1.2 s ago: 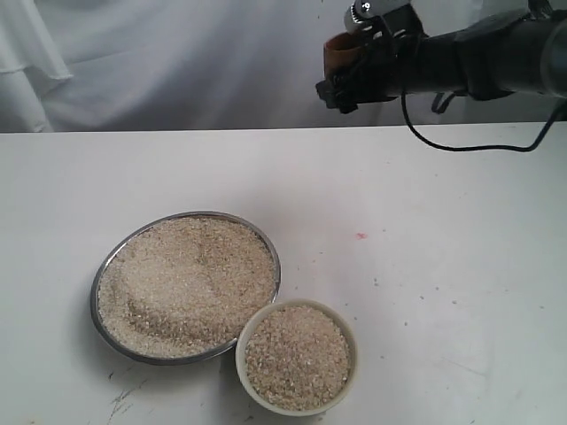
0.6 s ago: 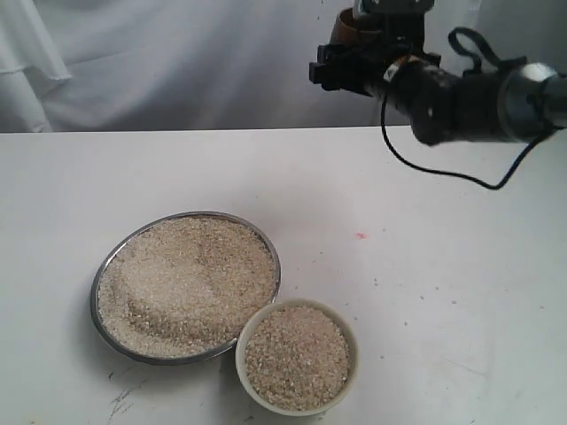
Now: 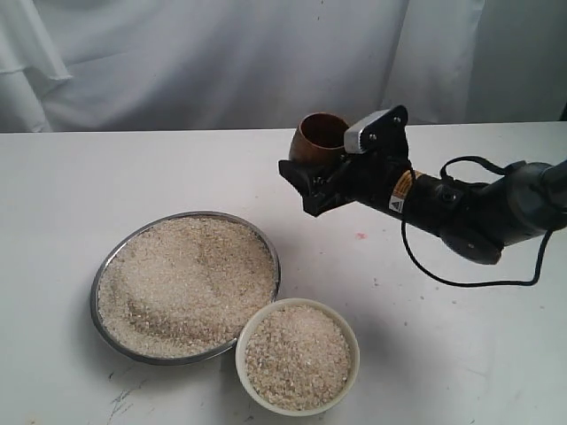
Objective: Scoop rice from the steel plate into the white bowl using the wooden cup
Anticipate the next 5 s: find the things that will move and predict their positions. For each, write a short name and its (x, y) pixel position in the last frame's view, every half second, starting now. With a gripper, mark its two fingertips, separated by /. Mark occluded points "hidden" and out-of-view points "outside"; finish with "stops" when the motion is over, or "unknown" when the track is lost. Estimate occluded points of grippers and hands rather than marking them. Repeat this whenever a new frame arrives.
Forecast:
wooden cup: (320, 149) (315, 200) (315, 213) (317, 219) (316, 221) (313, 225) stops
robot's right gripper: (283, 166)/(319, 142) (284, 219)/(315, 193) (287, 239)/(318, 214) (289, 237)/(320, 211) (286, 238)/(317, 214) (282, 228)/(318, 199) (296, 129)/(326, 104) (333, 53)/(341, 48) (363, 24)/(374, 21) outside outside

